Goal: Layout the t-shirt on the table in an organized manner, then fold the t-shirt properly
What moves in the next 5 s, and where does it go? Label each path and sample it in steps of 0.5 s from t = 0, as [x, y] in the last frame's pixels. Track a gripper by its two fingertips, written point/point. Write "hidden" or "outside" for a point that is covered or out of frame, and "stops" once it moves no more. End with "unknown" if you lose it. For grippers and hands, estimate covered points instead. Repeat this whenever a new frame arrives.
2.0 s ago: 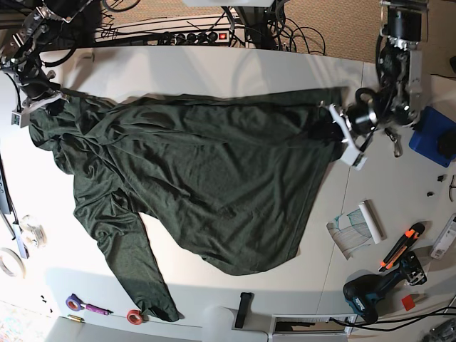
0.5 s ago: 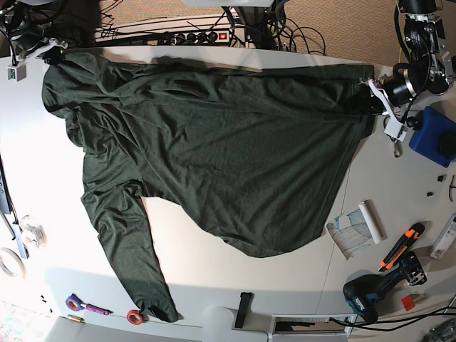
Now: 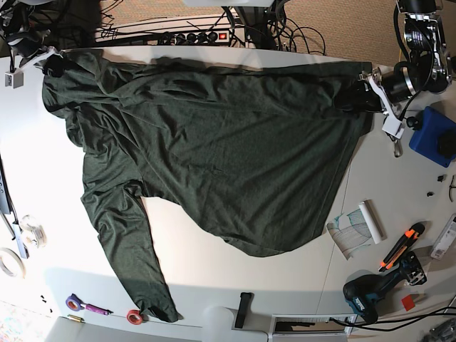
robot's left gripper: [346, 111]/[339, 108] [343, 129]/[335, 124] [342, 129]/[333, 123] [341, 127]/[333, 121] [341, 127]/[333, 121] [346, 152]/[337, 146] [329, 231]/[319, 230] [332, 218]/[322, 220] [307, 225]/[297, 226] [305, 232]/[295, 233] [301, 240]/[294, 241]
robot's right gripper: [65, 69]/[60, 68] [58, 86]/[53, 85] [26, 150]/[21, 148] [56, 190]/[46, 183] [104, 178]/[95, 170] [105, 170]/[105, 170] stops

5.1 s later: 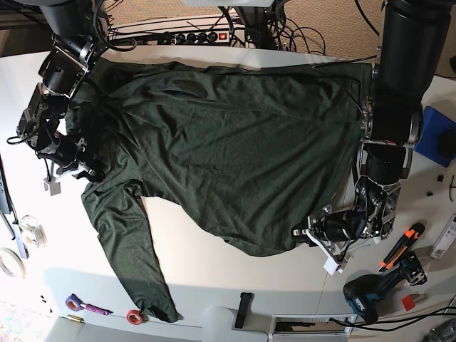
dark green long-sleeved t-shirt: [201, 151] [202, 152] [202, 151] [201, 145] [198, 139] [197, 136] [196, 133] stops
robot's left gripper: [300, 241]/[294, 242] [289, 252]/[289, 252] [330, 251]/[330, 252] [347, 218]/[346, 218] [366, 208]/[366, 207] [374, 159]/[374, 159] [357, 119]/[357, 118] [351, 108]/[351, 107] [342, 109]/[342, 108] [360, 157]/[360, 157] [323, 166]/[323, 165]
robot's right gripper: [106, 171]/[105, 170] [111, 176]/[111, 176] [97, 191]/[96, 191] [80, 163]/[79, 163] [57, 147]/[56, 147] [58, 149]/[58, 149] [67, 146]/[67, 146] [67, 146]/[67, 146] [67, 146]/[66, 146] [67, 146]/[66, 146] [66, 140]/[65, 140]

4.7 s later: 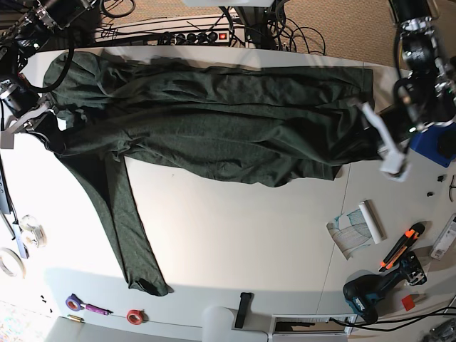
robot's left gripper: [334, 163]/[334, 163] [332, 165]/[331, 165] [367, 192]/[352, 185] [383, 205]/[369, 198] [365, 197]/[351, 192] [367, 194]/[352, 188] [367, 194]/[352, 189] [362, 186]/[347, 181] [327, 166]/[314, 160] [298, 160]/[285, 152] [299, 158]/[286, 150]
robot's right gripper: [67, 146]/[66, 146] [66, 139]/[65, 139] [66, 130]/[58, 129] [52, 162]/[44, 160] [39, 195]/[31, 193] [43, 192]/[35, 190] [38, 193]/[29, 190] [78, 205]/[69, 203] [81, 213]/[73, 208] [112, 214]/[105, 209] [108, 211]/[107, 211]

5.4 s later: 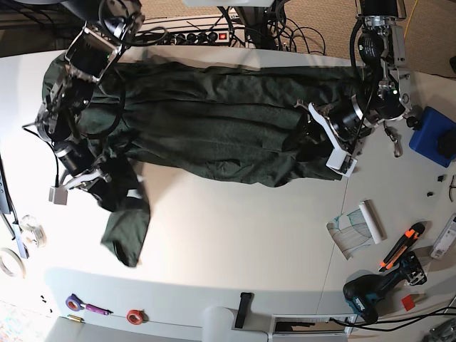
dark green long-sleeved t-shirt: [201, 125] [208, 121] [211, 120] stops
robot's left gripper: [300, 163]/[287, 155] [318, 177]/[305, 169] [318, 175]/[305, 168] [318, 175]/[305, 168] [318, 175]/[305, 168] [319, 178]/[305, 170] [320, 177]/[306, 170] [380, 189]/[366, 185] [385, 187]/[371, 184] stops
robot's right gripper: [121, 206]/[120, 206] [209, 172]/[208, 173] [263, 141]/[262, 142] [266, 145]/[258, 153] [182, 203]/[170, 204] [180, 190]/[170, 188] [220, 192]/[219, 192] [275, 180]/[275, 181] [352, 114]/[352, 115] [349, 107]/[347, 111] [341, 155]/[332, 168]

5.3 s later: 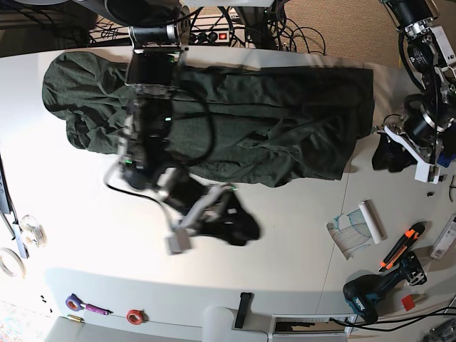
dark green long-sleeved t-shirt: [213, 117] [213, 117] [213, 117] [213, 117] [213, 117] [212, 117] [210, 117] [208, 118] [191, 117] [174, 116] [161, 115]
robot's left gripper: [392, 174]/[378, 172] [384, 117]/[364, 117] [379, 125]/[365, 130] [399, 118]/[387, 125] [391, 117]/[379, 121] [367, 120]/[356, 124] [333, 131]/[320, 131] [323, 137]/[322, 136] [316, 138]/[314, 137] [245, 132]/[243, 130] [183, 114]/[182, 111]
robot's right gripper: [267, 225]/[256, 233] [175, 218]/[168, 219] [151, 202]/[144, 202] [149, 202]/[141, 202] [149, 201]/[142, 201] [150, 200]/[143, 201] [150, 200]/[143, 200] [149, 199]/[140, 198] [137, 199]/[126, 197] [100, 191]/[90, 185] [97, 188]/[87, 182]

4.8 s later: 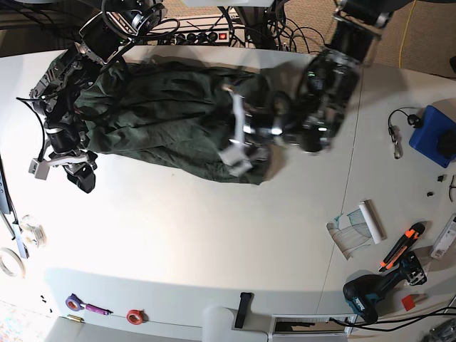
dark green long-sleeved t-shirt: [163, 115] [157, 114] [150, 113] stops
robot's left gripper: [202, 130]/[200, 127] [186, 123]/[184, 120] [184, 124]/[176, 109] [167, 106]/[161, 89] [152, 120]/[146, 102] [138, 129]/[133, 110] [223, 157]/[222, 155] [218, 129]/[218, 128] [213, 133]/[212, 132] [210, 124]/[209, 123] [191, 132]/[191, 131]

